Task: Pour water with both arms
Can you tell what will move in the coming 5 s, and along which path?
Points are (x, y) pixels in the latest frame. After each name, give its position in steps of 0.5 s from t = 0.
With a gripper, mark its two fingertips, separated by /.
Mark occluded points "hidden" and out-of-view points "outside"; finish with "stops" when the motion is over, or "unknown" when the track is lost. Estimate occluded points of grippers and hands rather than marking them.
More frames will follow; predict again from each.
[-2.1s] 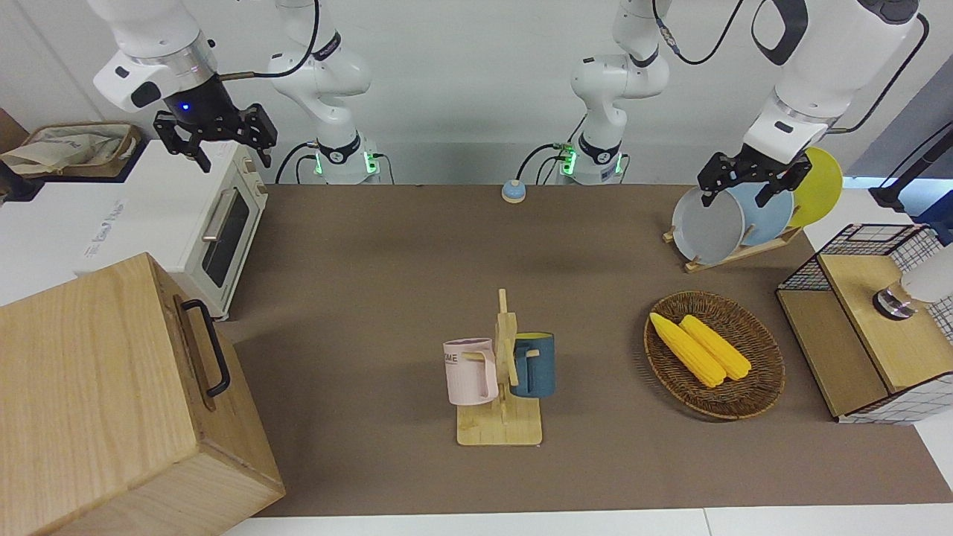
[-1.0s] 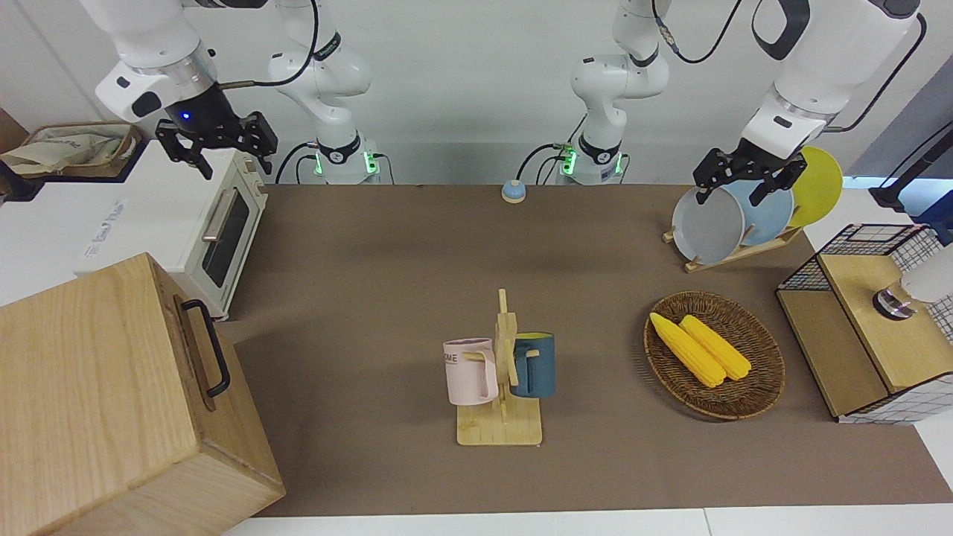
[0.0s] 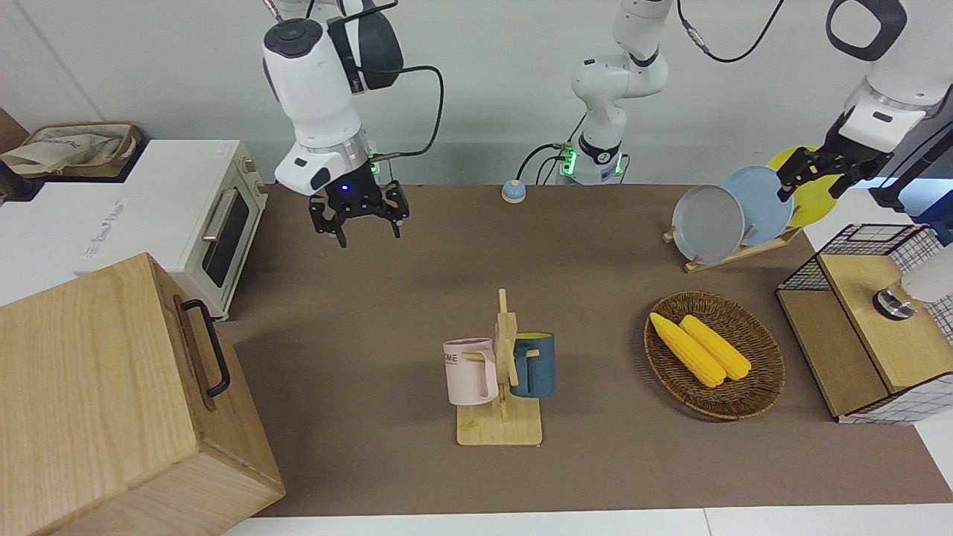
pink mug: (471, 371) (471, 371) (471, 371) (471, 371) (471, 371) (471, 371) (471, 371) (471, 371) (470, 370) (462, 369) (451, 369)
white bottle with shiny base: (923, 281) (923, 281) (923, 281) (923, 281) (923, 281) (923, 281) (924, 281) (926, 281) (932, 281) (942, 277) (950, 271)
left gripper: (343, 247)/(398, 237) (380, 270)/(433, 260) (409, 295)/(459, 284) (411, 318)/(461, 306) (412, 334)/(461, 320) (415, 356)/(458, 341) (433, 360)/(455, 343) (444, 359)/(450, 349) (441, 361)/(447, 351) (433, 361)/(439, 351) (423, 360)/(428, 349)
right gripper: (783, 199)/(835, 197) (838, 202)/(881, 201) (884, 214)/(920, 212) (899, 245)/(936, 236) (901, 266)/(936, 253) (901, 286)/(932, 268) (903, 292)/(922, 273) (908, 295)/(917, 277) (914, 295)/(922, 277) (929, 290)/(937, 273) (945, 282)/(950, 266)

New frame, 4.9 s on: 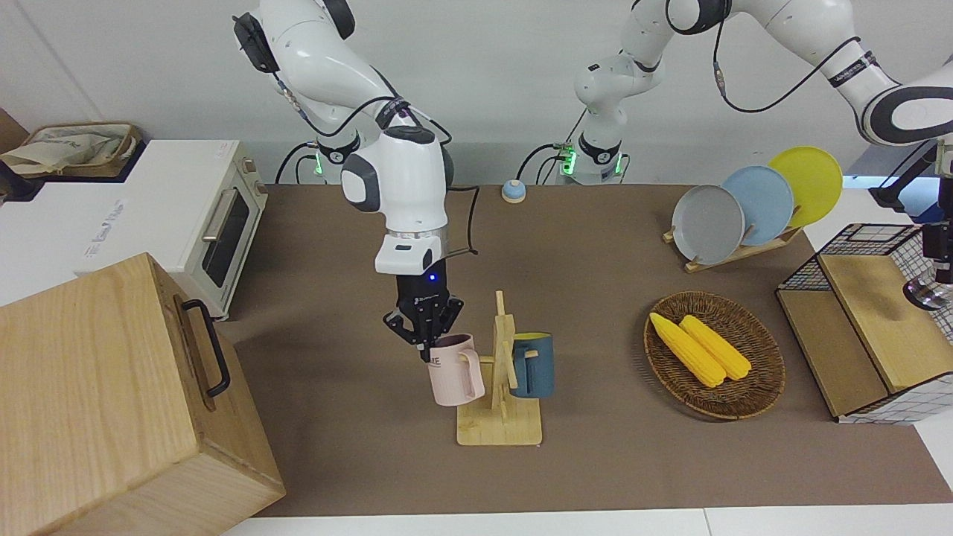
pink mug: (454, 369) (442, 368) (417, 365) (378, 362) (366, 338) (359, 285) (403, 252) (476, 239) (516, 251) (551, 262) (562, 267)
white bottle with shiny base: (950, 272) (951, 268) (951, 262) (951, 254) (943, 238) (905, 229) (851, 219) (779, 217) (735, 221) (696, 223) (677, 216)
left gripper: (426, 360)/(432, 350) (412, 359)/(418, 348) (389, 354)/(395, 345) (349, 352)/(355, 343) (339, 328)/(345, 319) (336, 277)/(345, 270) (383, 243)/(393, 237) (458, 229)/(468, 224) (500, 241)/(510, 235) (536, 251)/(546, 245) (547, 256)/(558, 251)
right gripper: (943, 286)/(950, 270) (950, 270)/(951, 257) (951, 261)/(951, 247) (950, 250)/(951, 238) (928, 246)/(933, 232) (882, 247)/(887, 229) (820, 239)/(834, 222) (748, 232)/(769, 218) (706, 233)/(733, 221) (668, 232)/(702, 222) (651, 226)/(686, 217)

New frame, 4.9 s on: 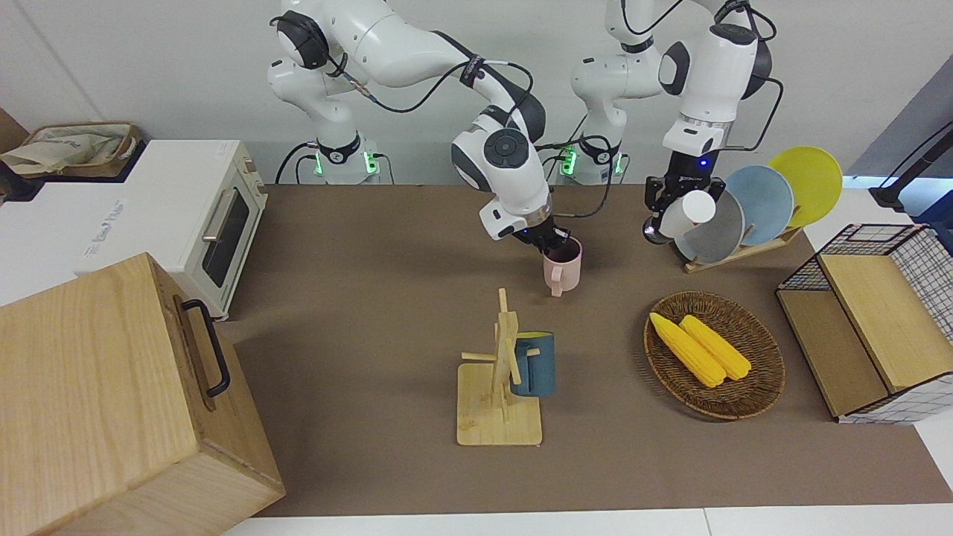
white bottle with shiny base: (681, 216) (655, 213) (639, 212) (633, 213) (626, 212) (612, 209) (598, 206) (593, 211) (590, 217) (588, 222) (587, 225)
left gripper: (546, 256)/(557, 250) (551, 258)/(562, 253) (548, 257)/(572, 255) (527, 246)/(570, 253) (481, 230)/(524, 242) (390, 220)/(440, 228) (300, 211)/(355, 213) (254, 200)/(313, 200) (216, 189)/(277, 186) (200, 183)/(262, 178) (209, 182)/(271, 177)
right gripper: (654, 226)/(689, 217) (631, 224)/(667, 216) (616, 221)/(652, 214) (611, 220)/(648, 214) (604, 217)/(641, 213) (591, 212)/(628, 210) (578, 206)/(615, 206) (574, 209)/(611, 210) (572, 214)/(609, 215) stops

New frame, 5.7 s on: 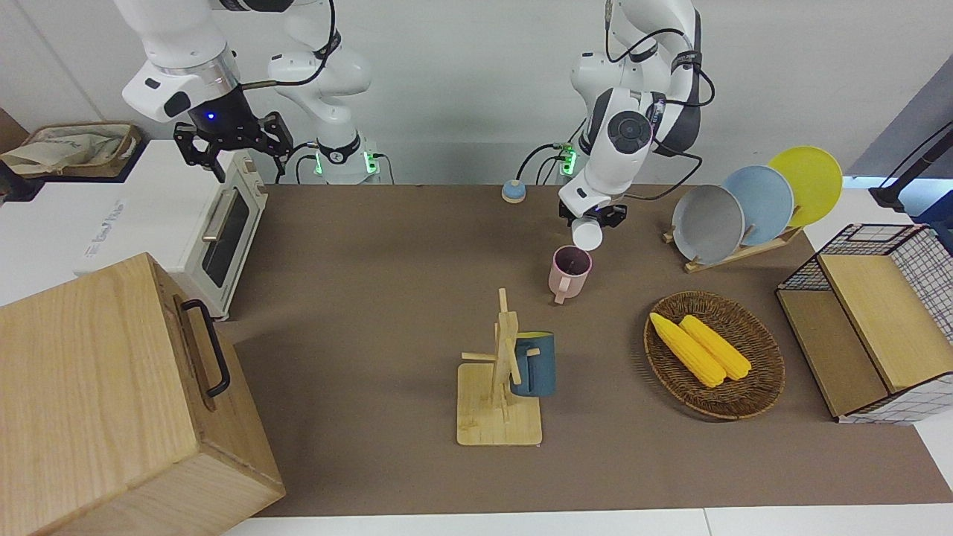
white bottle with shiny base: (585, 229) (587, 229) (588, 228) (588, 227) (588, 226) (588, 228) (590, 229) (626, 238) (693, 248) (749, 251) (791, 244)
right gripper: (569, 220)/(605, 225) (569, 220)/(605, 224) (570, 219)/(606, 223) (570, 219)/(606, 223) (570, 219)/(606, 222) (569, 224)/(606, 224) (570, 228)/(608, 226) (603, 243)/(640, 237) (666, 260)/(698, 246) (721, 267)/(746, 249) (762, 262)/(781, 244)

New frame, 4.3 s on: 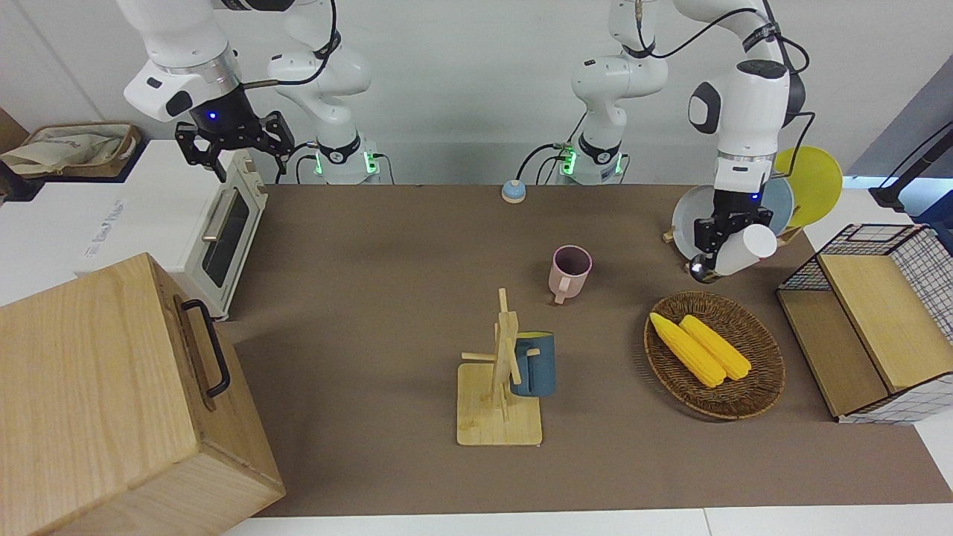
white bottle with shiny base: (736, 253) (777, 248) (820, 227) (877, 206) (907, 208) (926, 218) (933, 245) (936, 265) (934, 274) (929, 278) (926, 280)
right gripper: (707, 268)/(734, 250) (748, 265)/(769, 248) (788, 248)/(806, 231) (842, 230)/(856, 213) (881, 227)/(890, 211) (910, 233)/(914, 216) (918, 259)/(923, 241) (922, 279)/(928, 261) (920, 288)/(926, 270) (914, 293)/(921, 275) (910, 294)/(918, 277)

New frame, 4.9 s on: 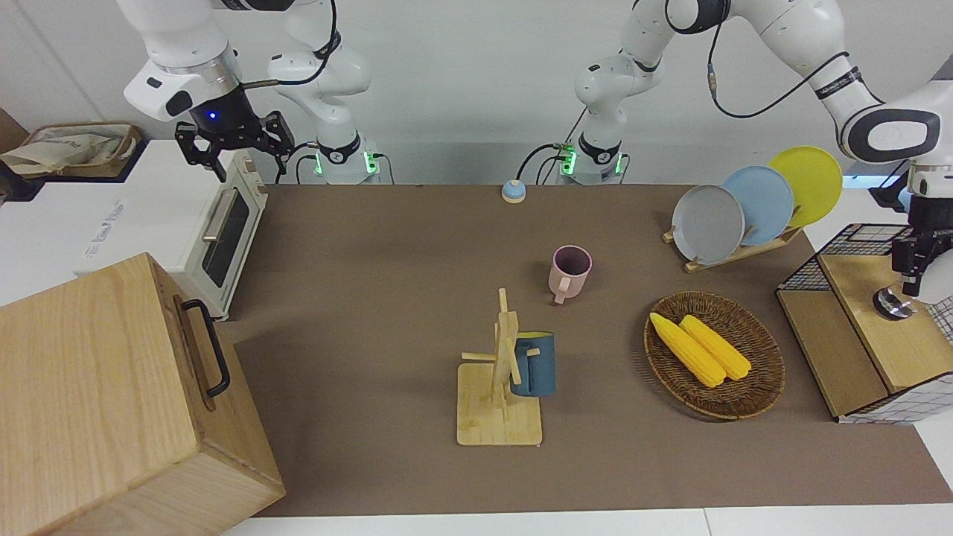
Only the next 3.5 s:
right gripper: (910, 295)/(917, 277) (911, 293)/(920, 275) (912, 292)/(924, 273) (908, 289)/(934, 268) (897, 268)/(936, 255) (882, 220)/(928, 211) (812, 198)/(860, 190) (721, 193)/(773, 189)

